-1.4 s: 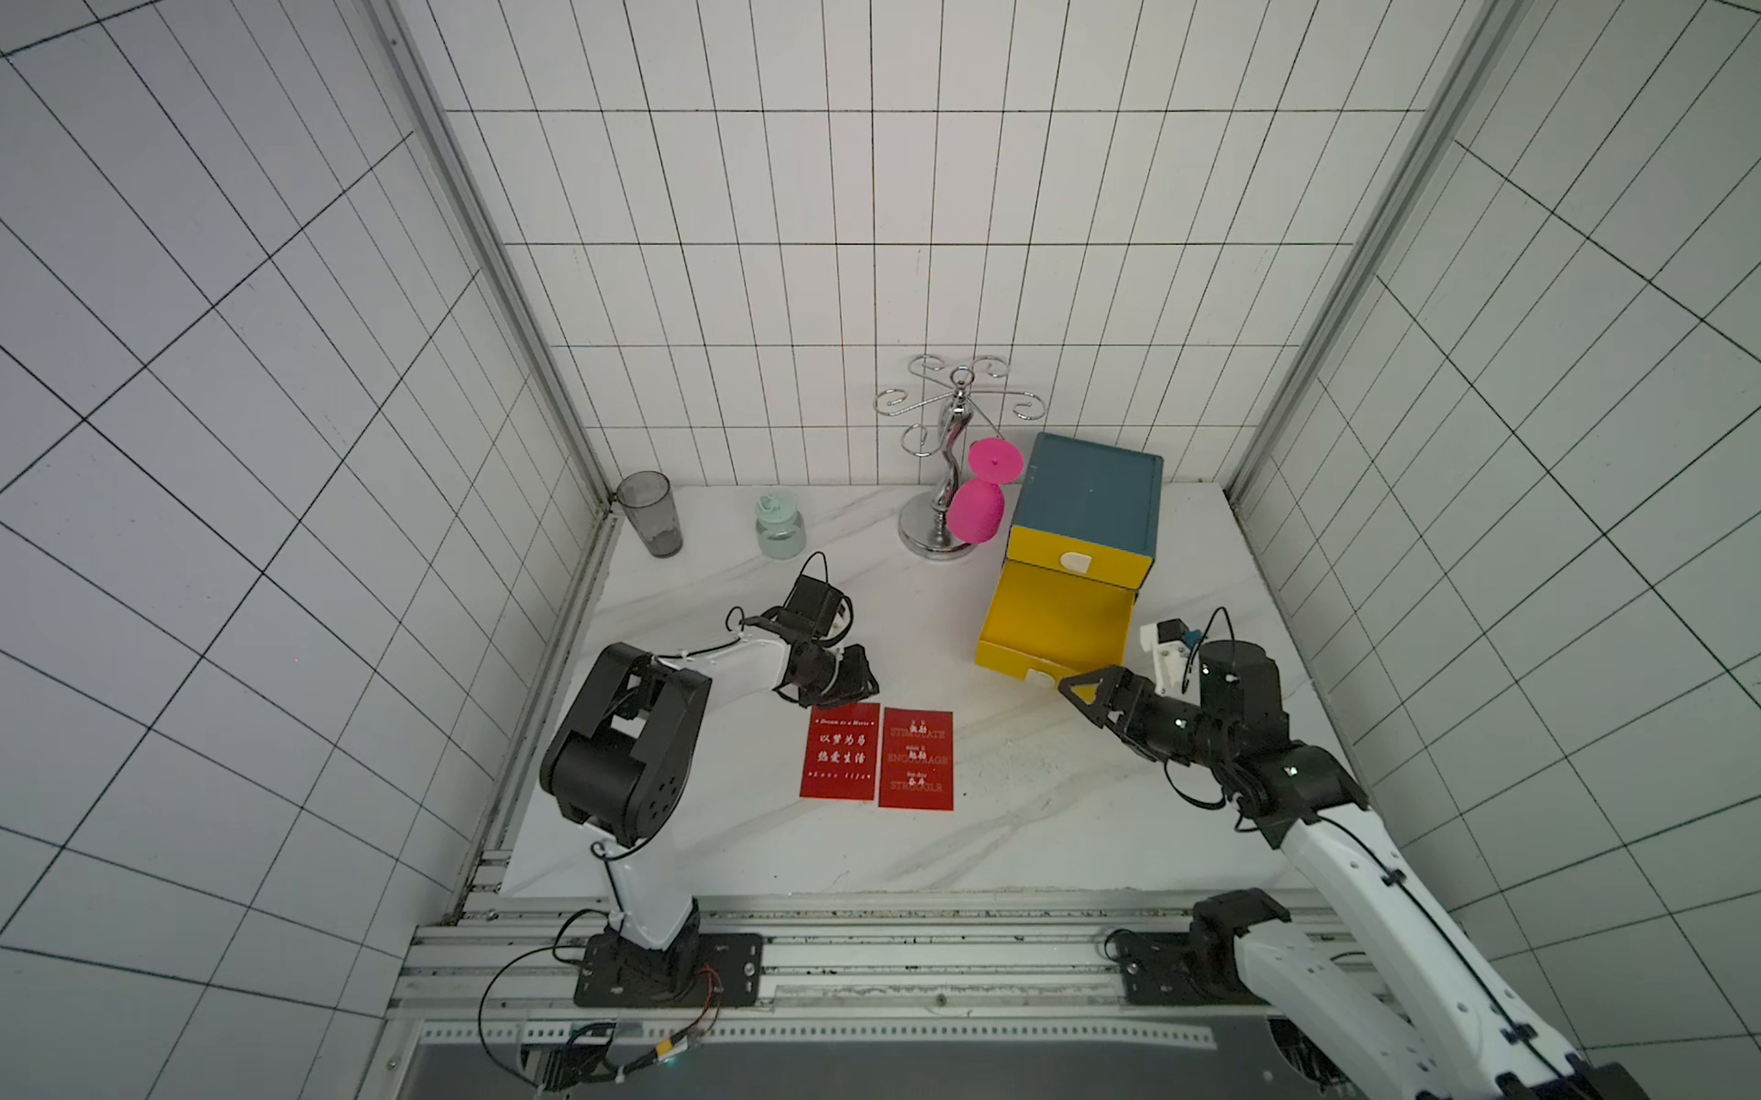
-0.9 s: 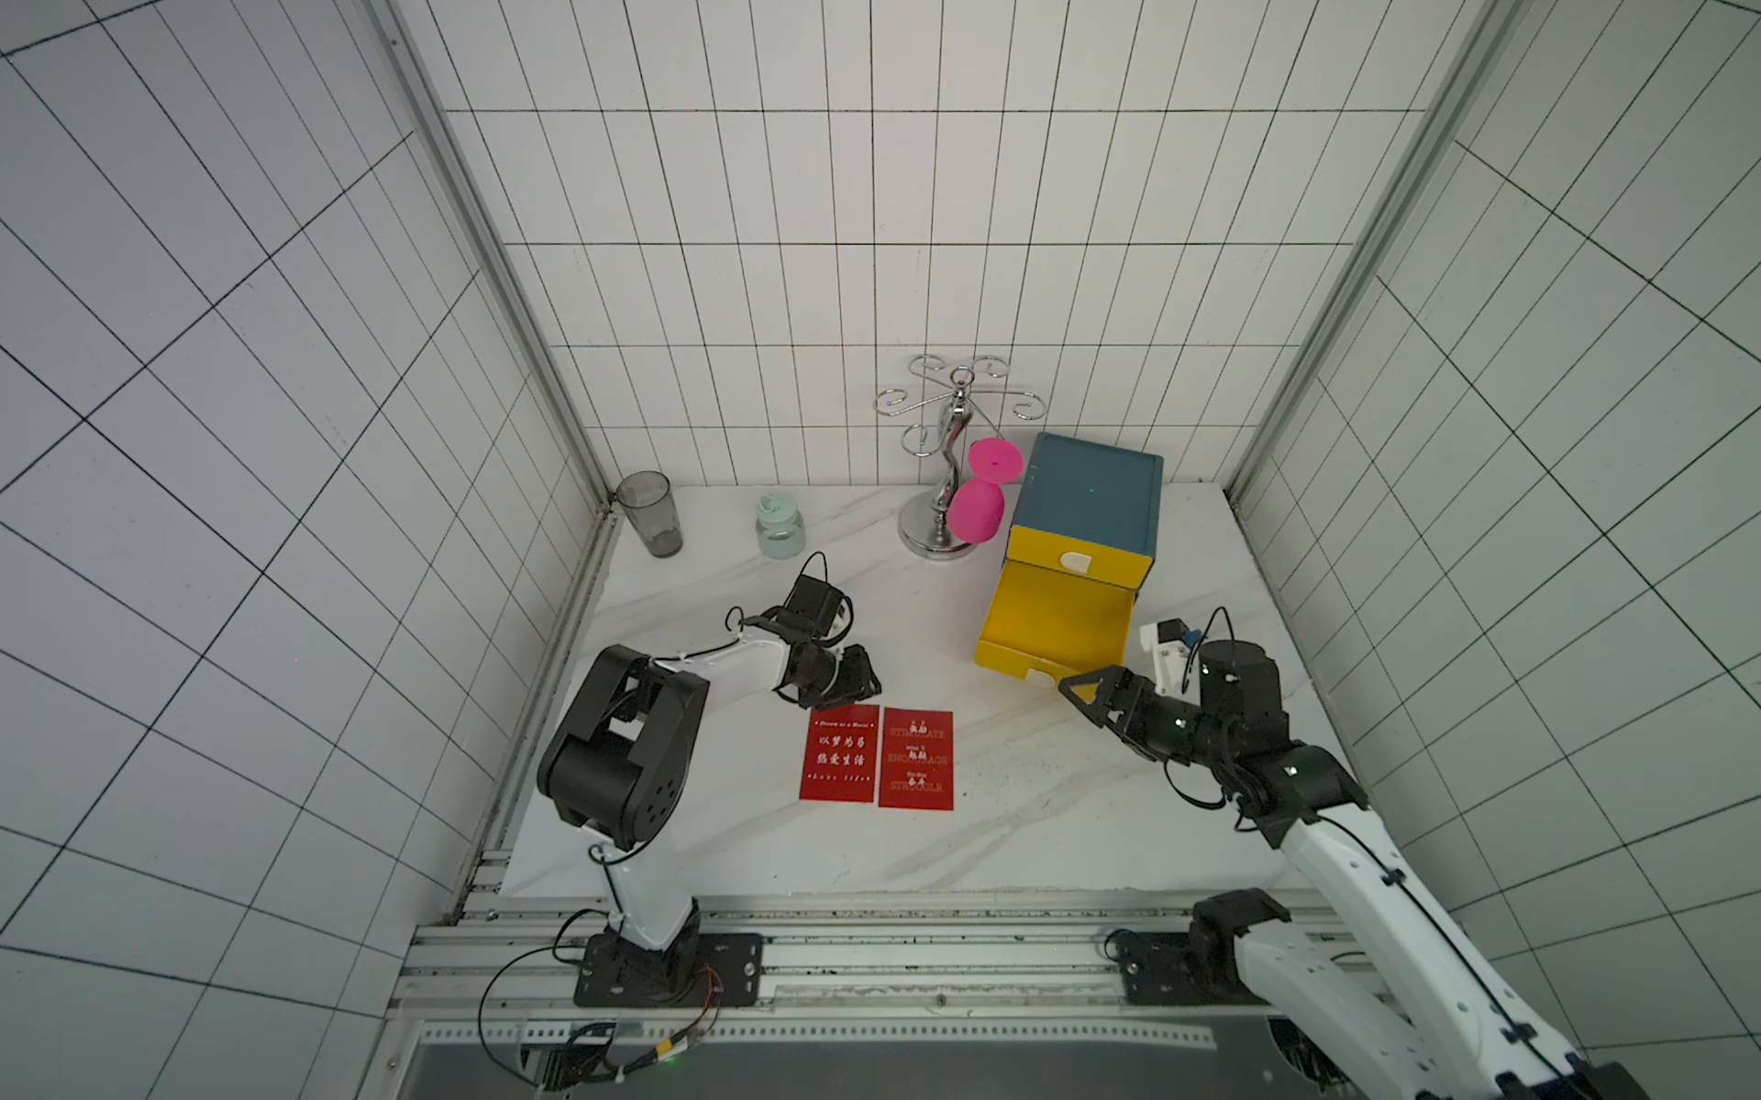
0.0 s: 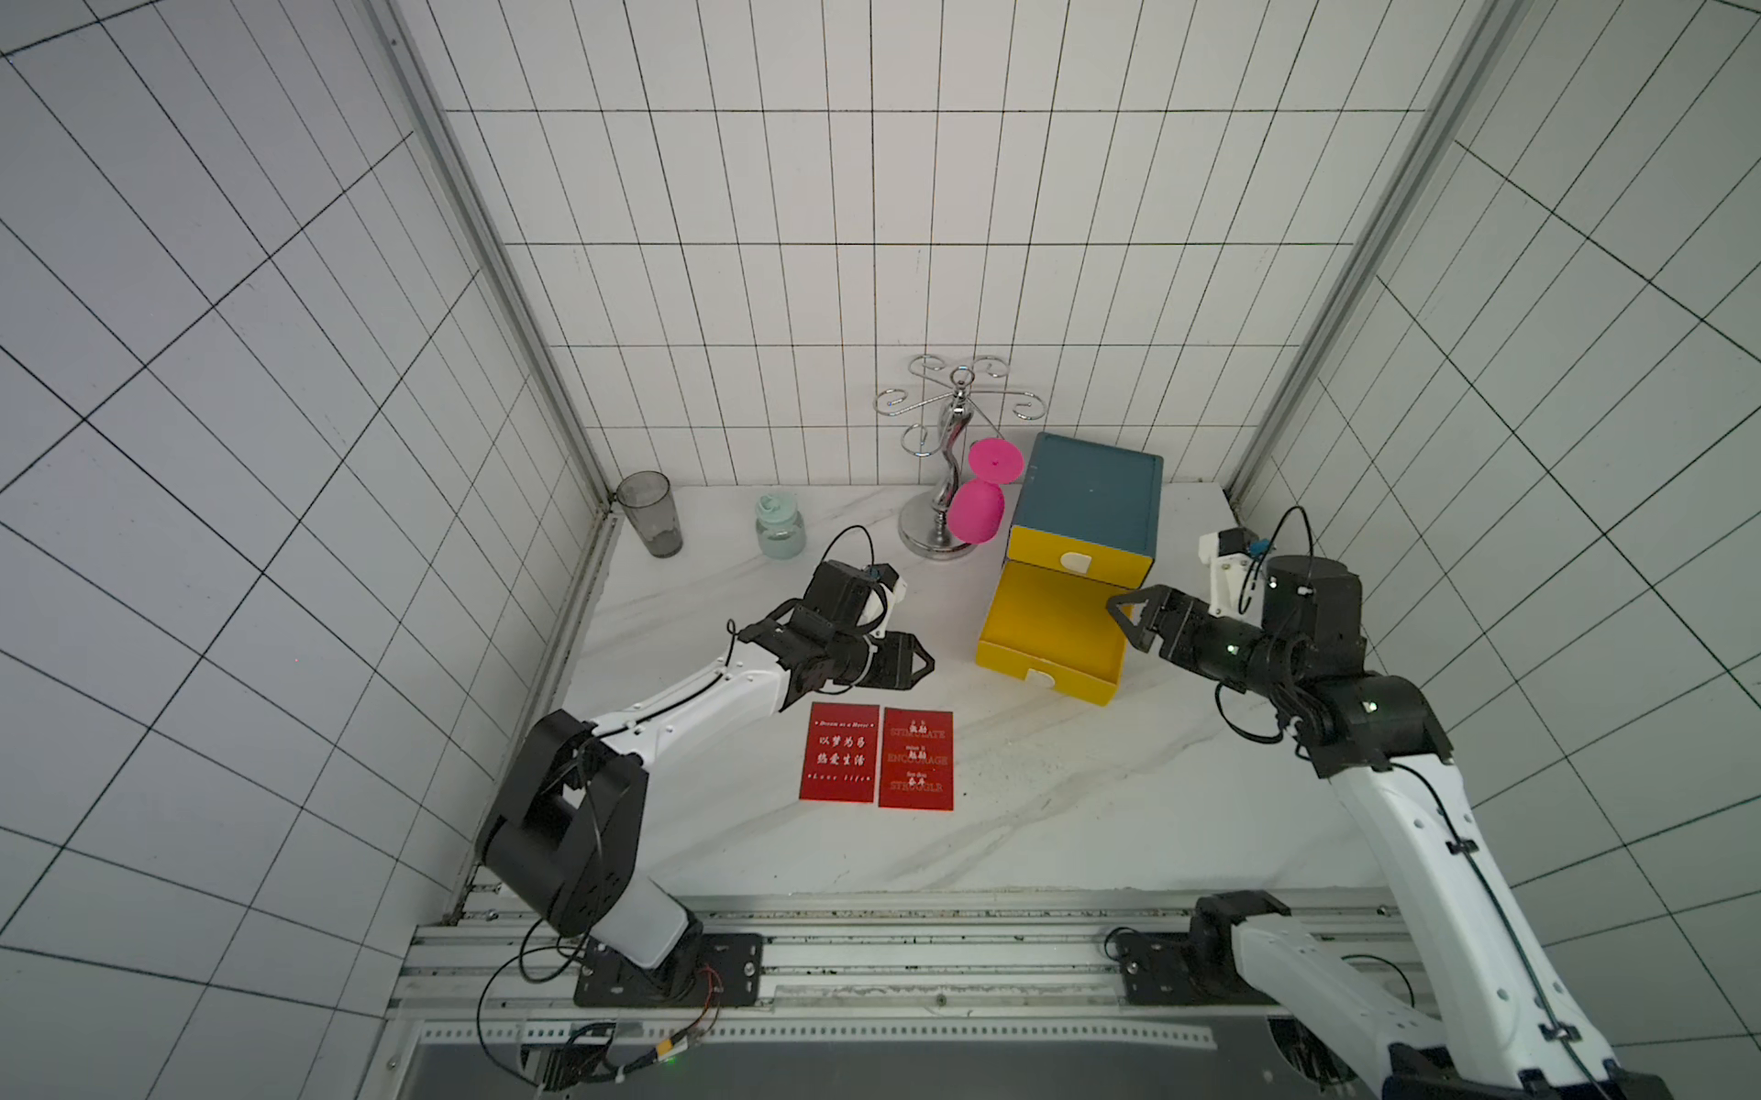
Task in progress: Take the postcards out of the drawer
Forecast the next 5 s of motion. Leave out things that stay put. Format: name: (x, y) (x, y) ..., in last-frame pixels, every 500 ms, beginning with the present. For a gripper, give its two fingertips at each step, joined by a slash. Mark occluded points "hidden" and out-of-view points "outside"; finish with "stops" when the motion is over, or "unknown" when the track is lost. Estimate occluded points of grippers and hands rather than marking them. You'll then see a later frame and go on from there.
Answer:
yellow drawer: (1057, 627) (1057, 627) (1057, 627) (1058, 624) (1063, 609) (1068, 594) (1072, 581) (1074, 568) stops
robot's left gripper: (906, 665)/(932, 666) (931, 683)/(958, 690) (947, 666)/(974, 674) (954, 656)/(981, 664) (966, 641)/(993, 649) (973, 625)/(1002, 630) (978, 605)/(1009, 605) (980, 598)/(1012, 594) (985, 594)/(1019, 590) (982, 602)/(1017, 599) (1023, 632)/(1048, 620)
robot's right gripper: (1110, 602)/(1154, 622) (1174, 546)/(1221, 577) (1171, 519)/(1210, 547) (1159, 522)/(1196, 548) (1141, 527)/(1173, 548) (1140, 526)/(1169, 544) (1138, 526)/(1165, 543) stops

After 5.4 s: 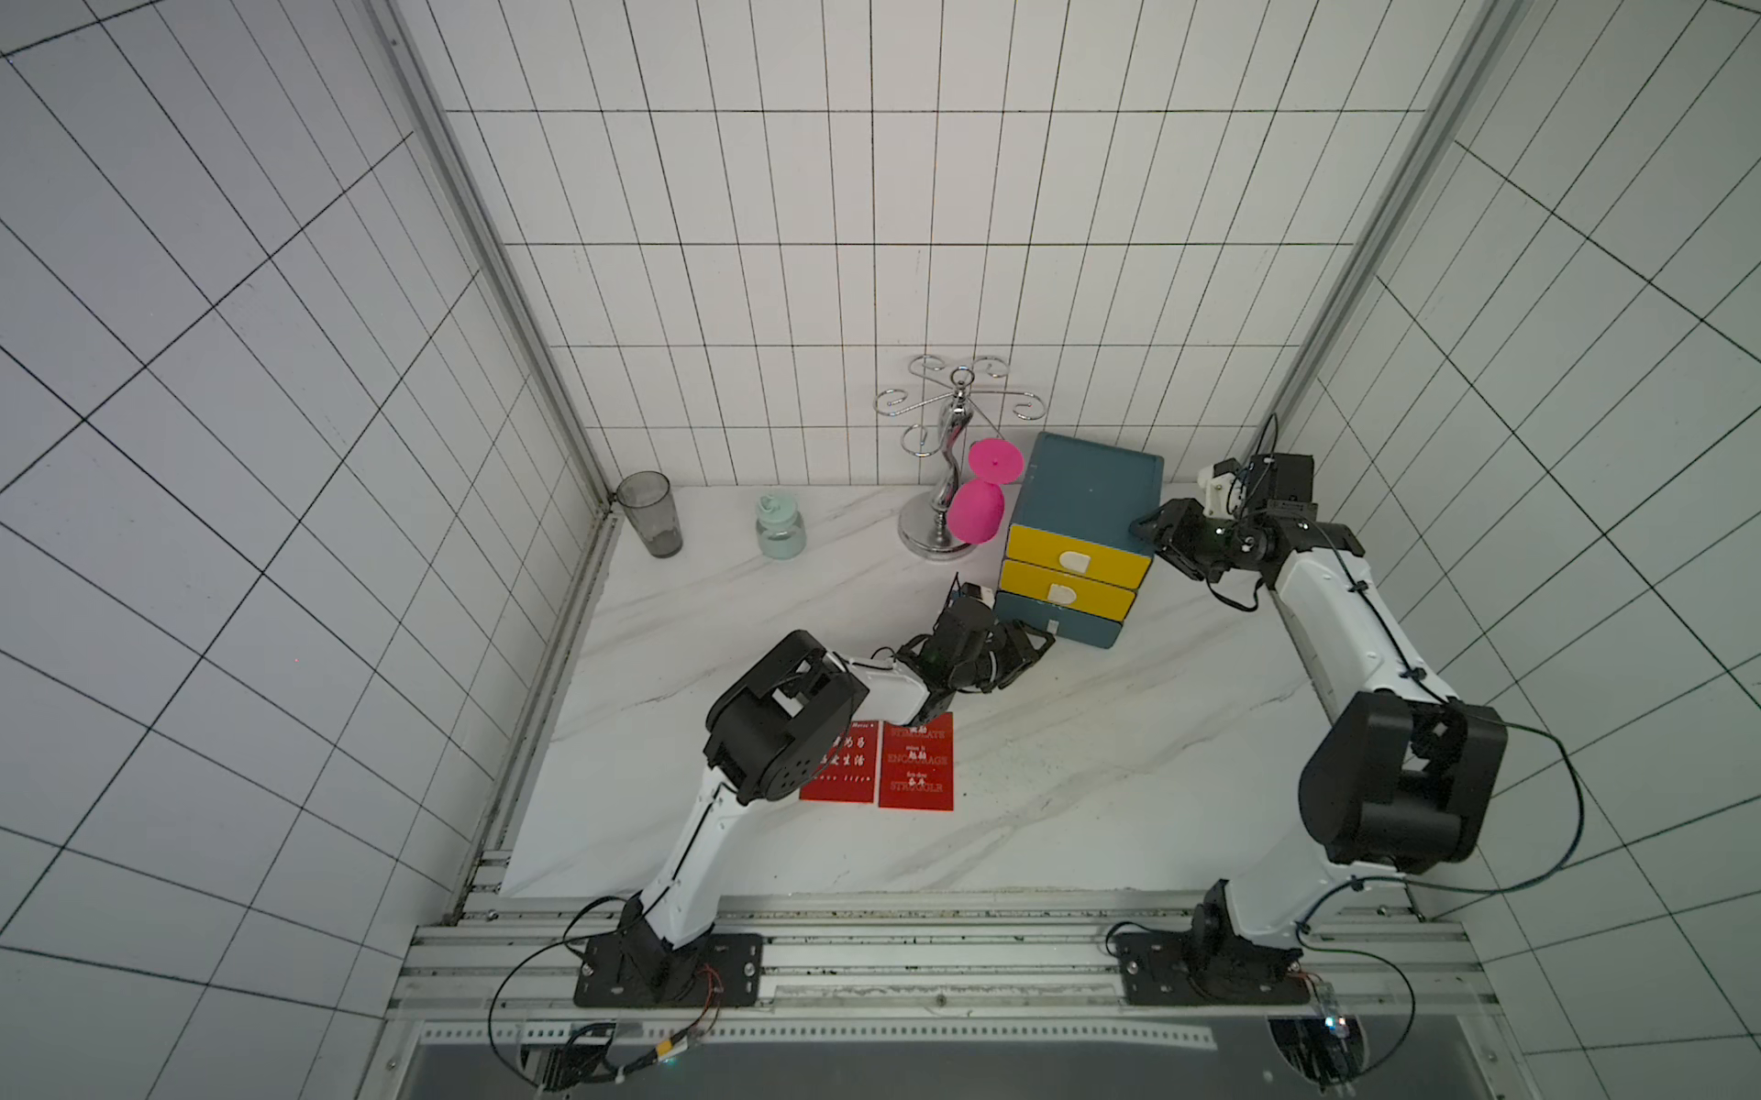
teal drawer: (1070, 588) (1070, 588) (1070, 588) (1070, 588) (1069, 591) (1065, 599) (1055, 619) (1048, 635) (1045, 646) stops
red postcard with large white characters: hidden hidden hidden hidden hidden (1054, 599) (1044, 617) (1037, 632) (1033, 643) (1029, 653) (1026, 657)
robot's left gripper: (1035, 655)/(1054, 640) (1045, 651)/(1059, 637) (1052, 641)/(1062, 629) (1052, 630)/(1061, 621) (1057, 625)/(1058, 623) (1052, 639)/(1052, 638) (1040, 660)/(1040, 660) (1030, 673)/(1030, 673) (1021, 687)/(1021, 687) (1019, 700)/(1019, 700) (1008, 705)/(1017, 697)

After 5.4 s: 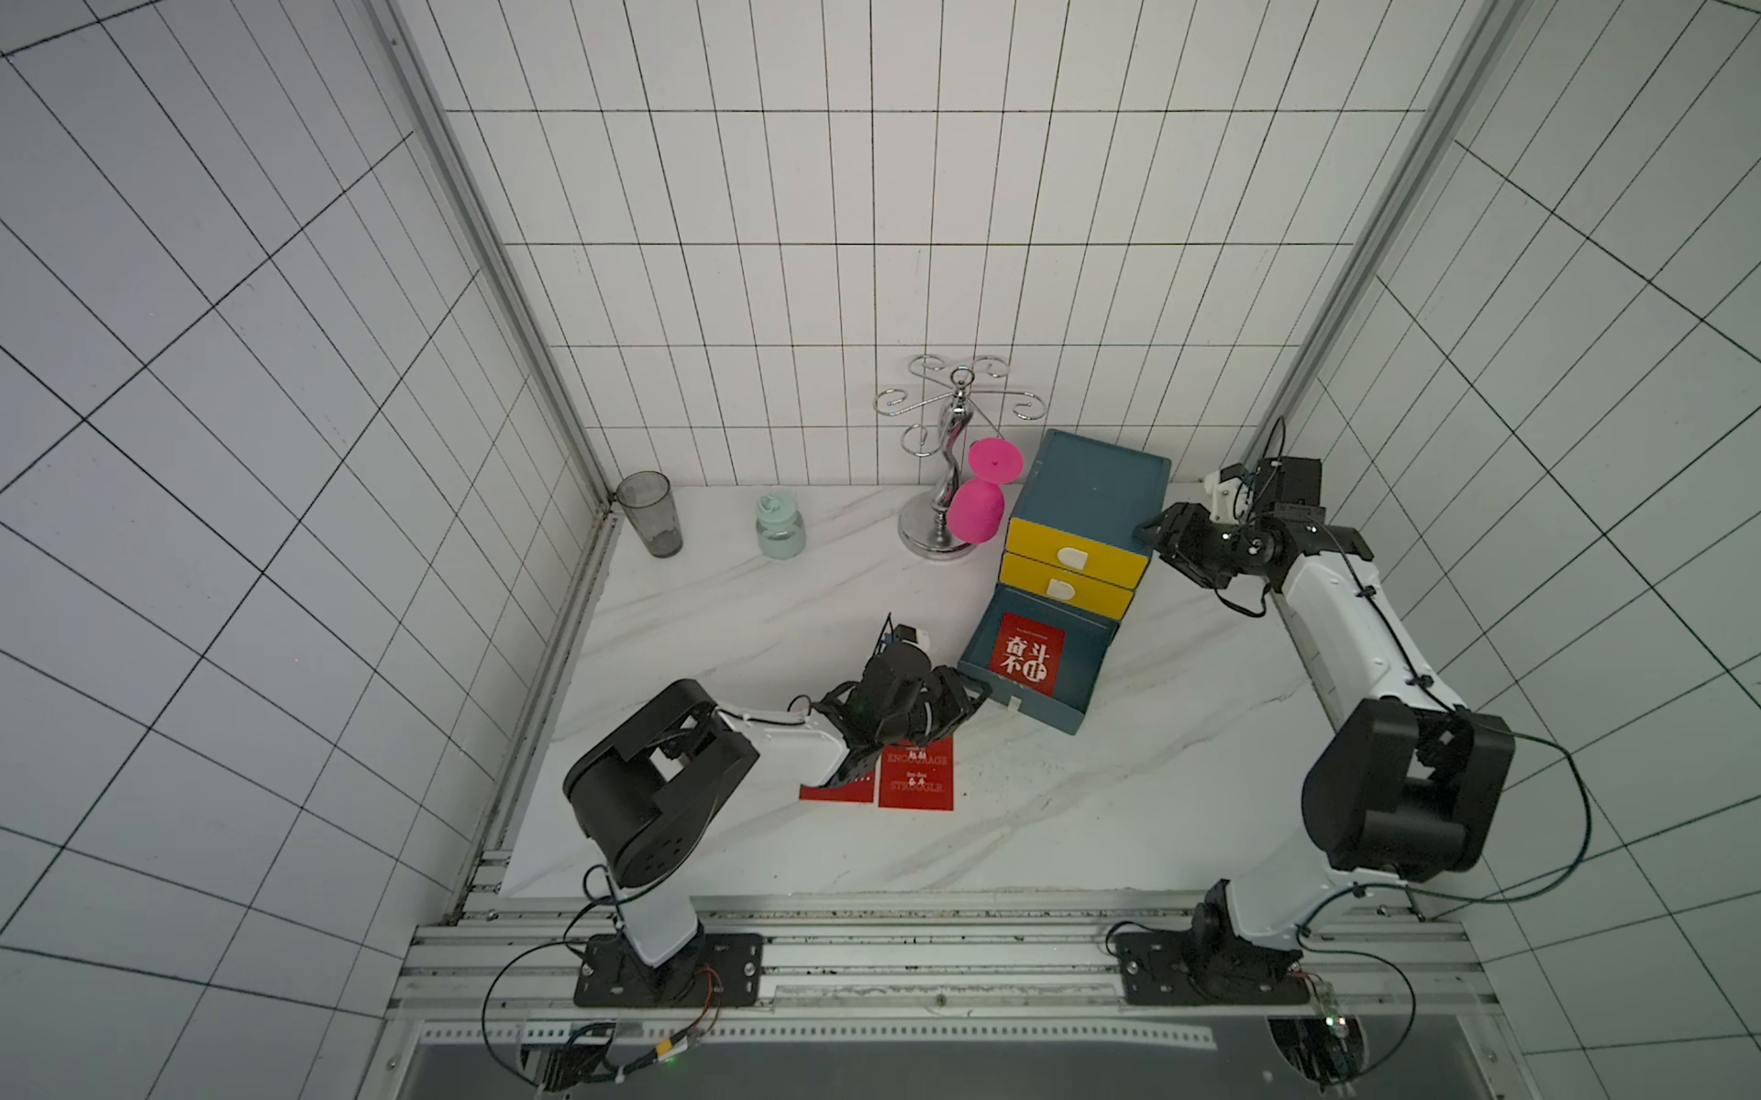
robot's left gripper: (977, 700)/(990, 689) (933, 631)/(952, 623) (914, 630)/(933, 622) (928, 619)/(948, 612) (930, 625)/(953, 617) (937, 619)/(960, 612) (951, 618)/(975, 613) (957, 623)/(981, 619) (960, 632)/(984, 628) stops
robot's right gripper: (1138, 530)/(1164, 553) (1157, 487)/(1188, 511) (1084, 608)/(1127, 628) (1039, 631)/(1091, 653) (1016, 646)/(1070, 671) (1013, 647)/(1066, 676) (1013, 647)/(1064, 679) (1009, 637)/(1055, 671) (998, 629)/(1039, 662) stops

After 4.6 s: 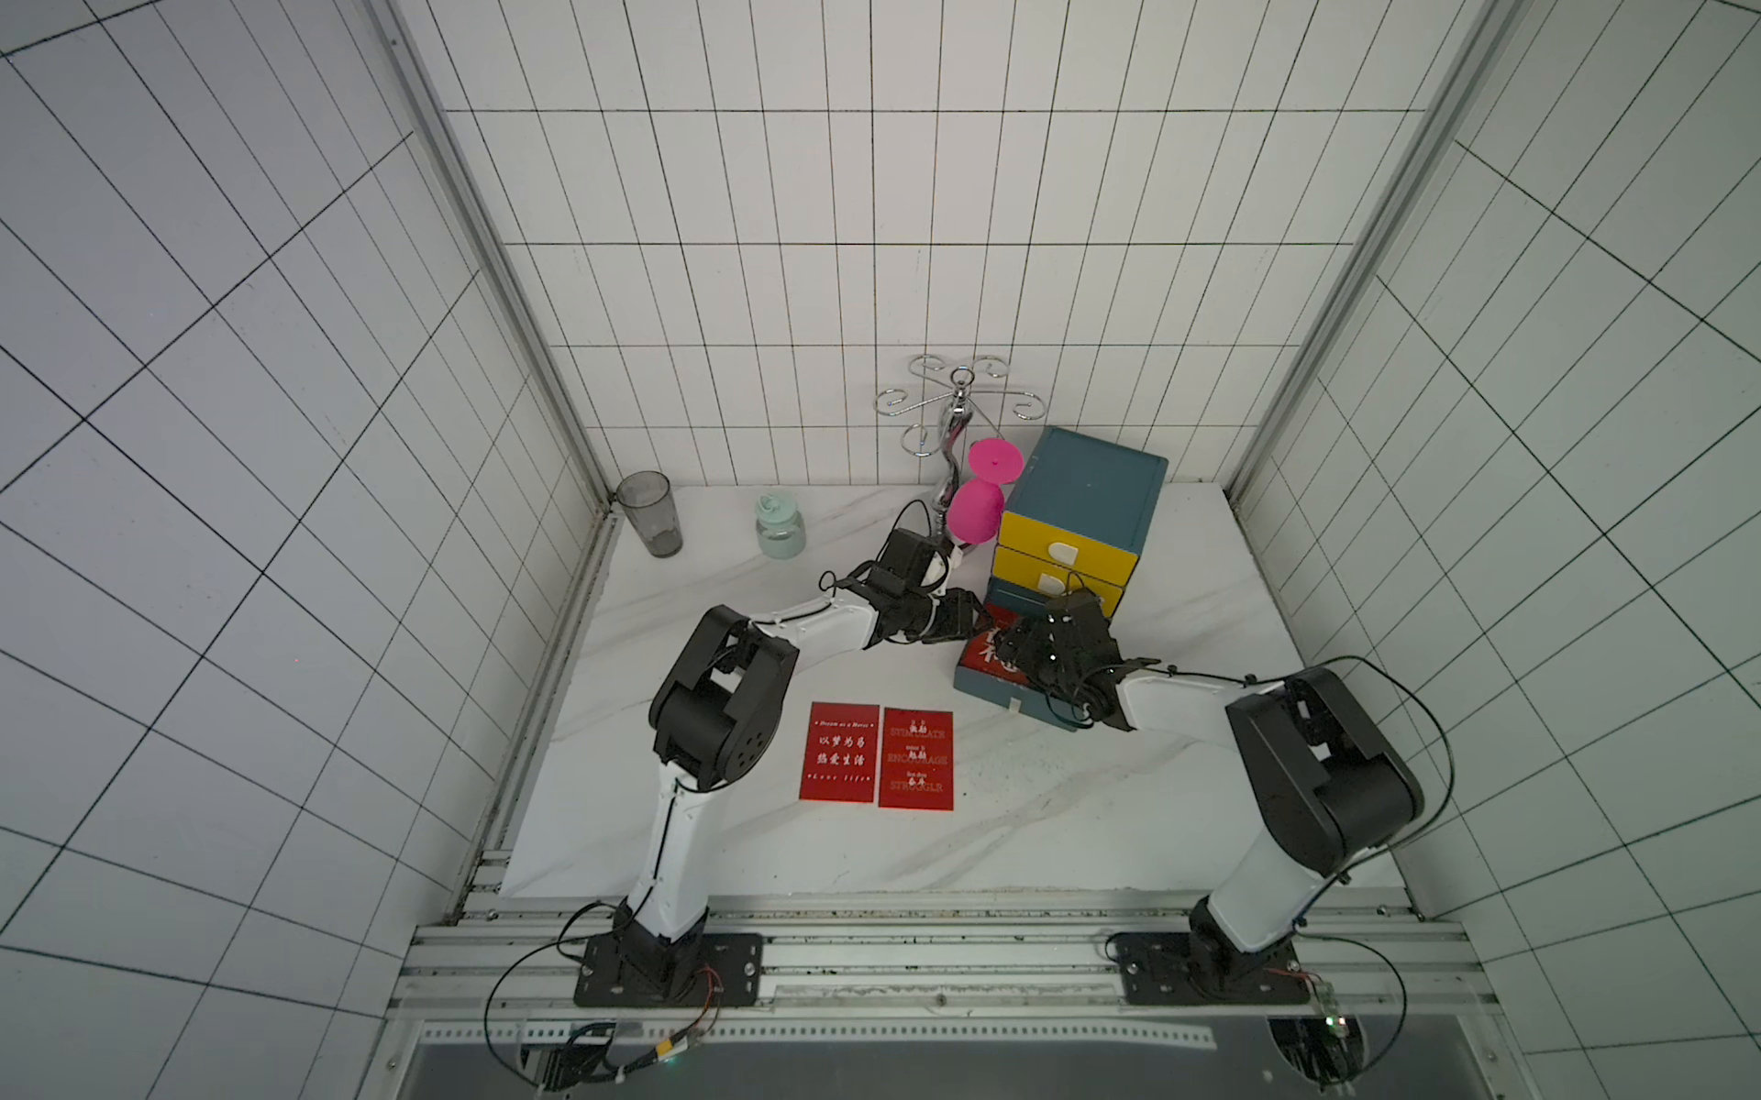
red postcard with large white characters: (1001, 646) (1000, 646) (1004, 643) (1005, 640) (1008, 638) (1022, 637) (1038, 621) (1006, 655) (994, 667) (981, 675) (960, 689)
robot's left gripper: (969, 628)/(993, 624) (970, 630)/(994, 627) (974, 629)/(998, 625) (975, 627)/(999, 623) (976, 625)/(1000, 620) (970, 598)/(994, 592) (935, 588)/(958, 580) (960, 656)/(976, 648) (972, 647)/(976, 644) (964, 647)/(964, 647) (951, 668)/(951, 668)
robot's right gripper: (996, 636)/(1033, 665) (1001, 627)/(1033, 654) (1011, 618)/(1039, 645) (1015, 626)/(1034, 646) (1024, 635)/(1026, 637) (1038, 632)/(1039, 633) (1060, 619)/(1061, 620) (1028, 655)/(1028, 656) (1018, 669)/(1018, 670) (1009, 682)/(1018, 691) (998, 691)/(1016, 701)

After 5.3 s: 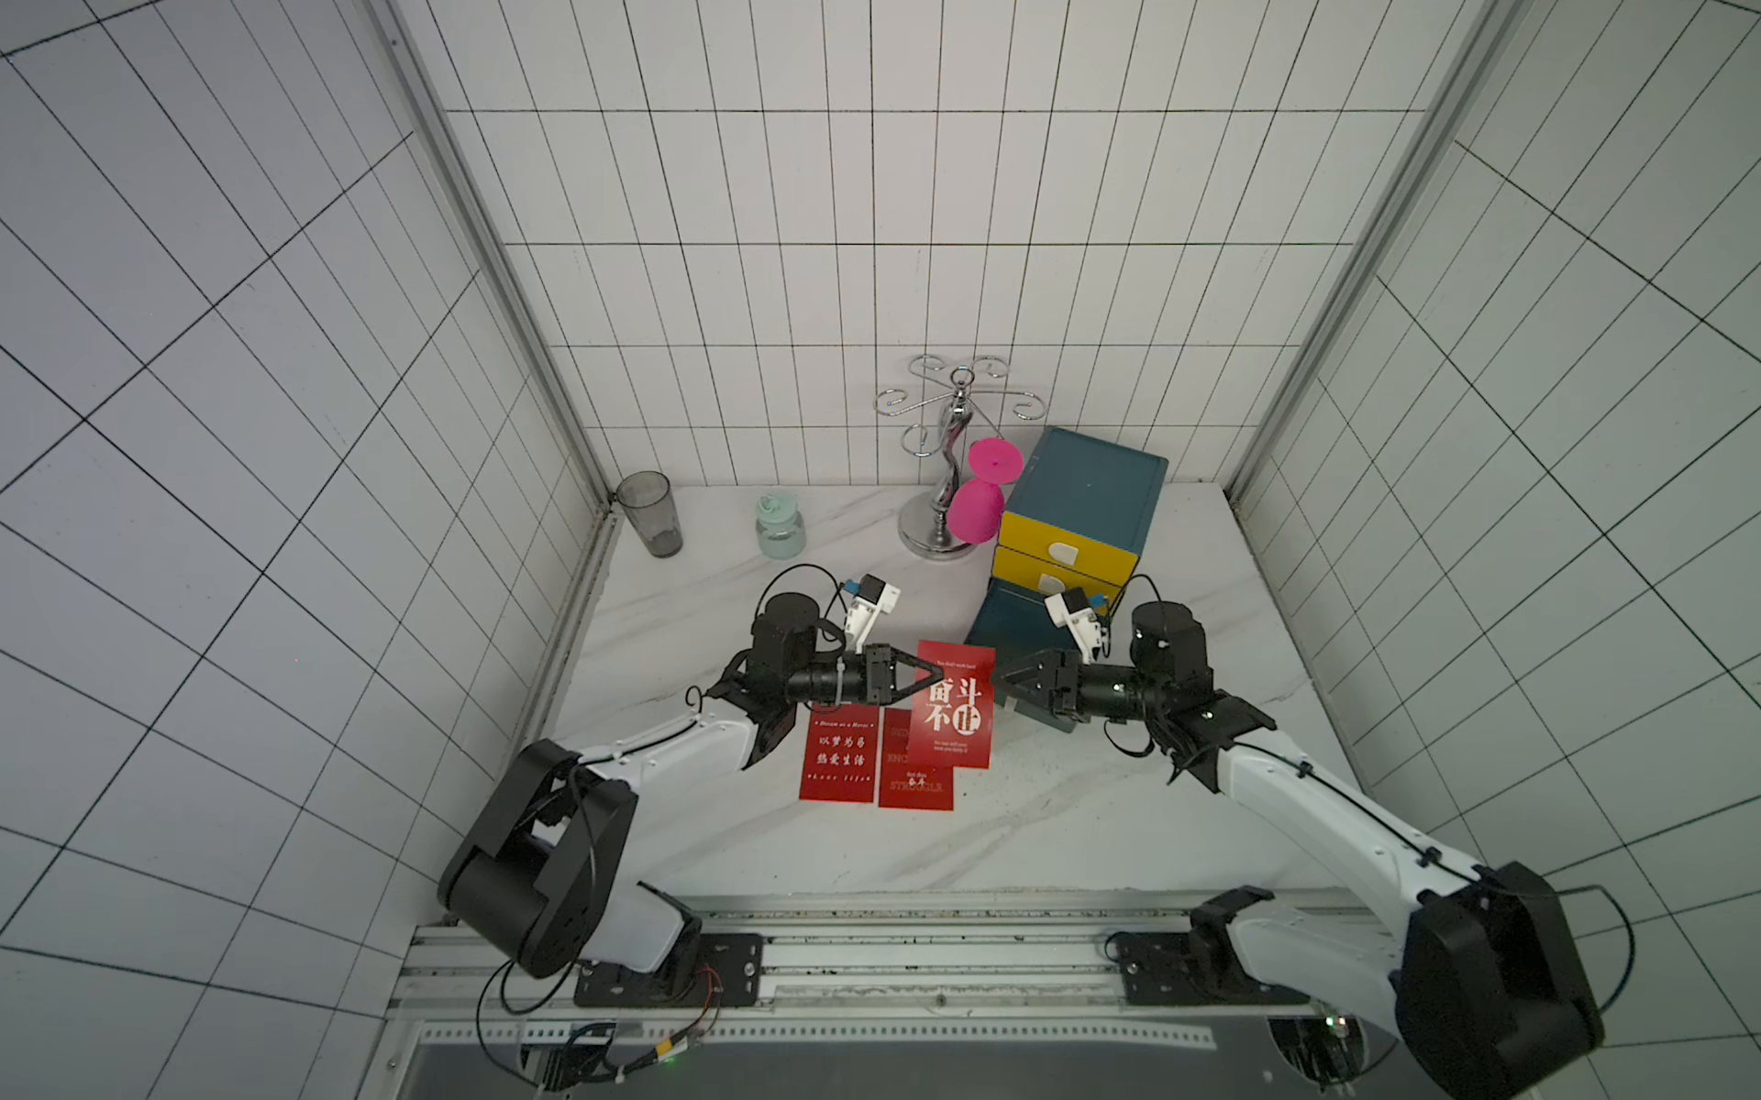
red postcard with large white characters: (952, 704) (952, 693) (947, 701) (846, 723) (774, 739) (762, 744) stops
robot's left gripper: (941, 673)/(941, 673) (938, 663)/(938, 663) (884, 644)/(895, 636) (740, 596)/(770, 578) (694, 590)/(735, 571) (696, 602)/(739, 583) (698, 609)/(742, 589) (698, 613)/(743, 593) (724, 617)/(766, 598) (840, 664)/(883, 662) (908, 666)/(950, 675)
robot's right gripper: (989, 676)/(1001, 684) (971, 679)/(977, 683) (964, 687)/(965, 687) (860, 711)/(862, 712) (785, 724)/(787, 724) (779, 728)/(789, 732) (782, 731)/(803, 739) (776, 723)/(799, 730) (811, 650)/(836, 655) (1058, 545)/(1098, 557) (1143, 547)/(1182, 565)

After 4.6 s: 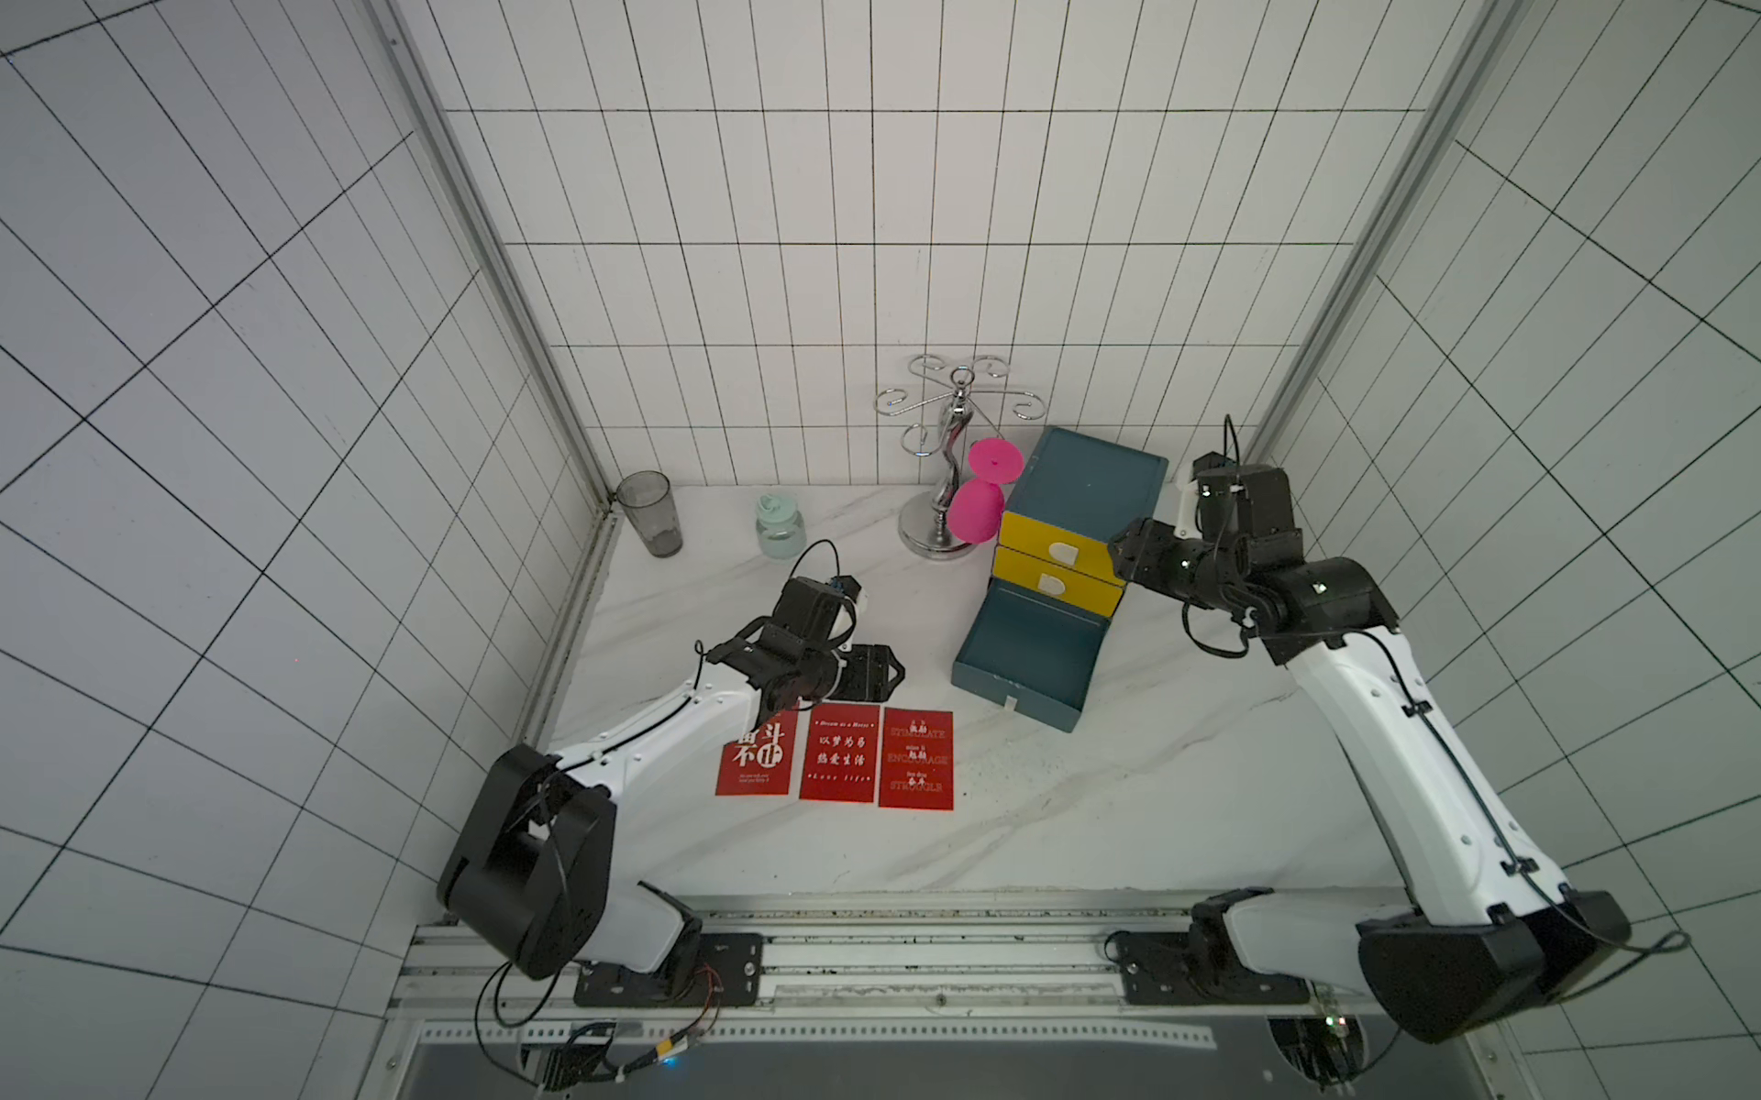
teal drawer: (1032, 654) (1032, 654) (1032, 654) (1032, 654) (1032, 652) (1036, 642) (1045, 626) (1053, 608) (1060, 593) stops
robot's left gripper: (859, 673)/(902, 675) (913, 668)/(955, 678) (927, 667)/(967, 680) (930, 668)/(970, 682) (935, 663)/(976, 675) (943, 658)/(983, 668) (958, 642)/(998, 651) (969, 629)/(1009, 631) (981, 615)/(1019, 611) stops

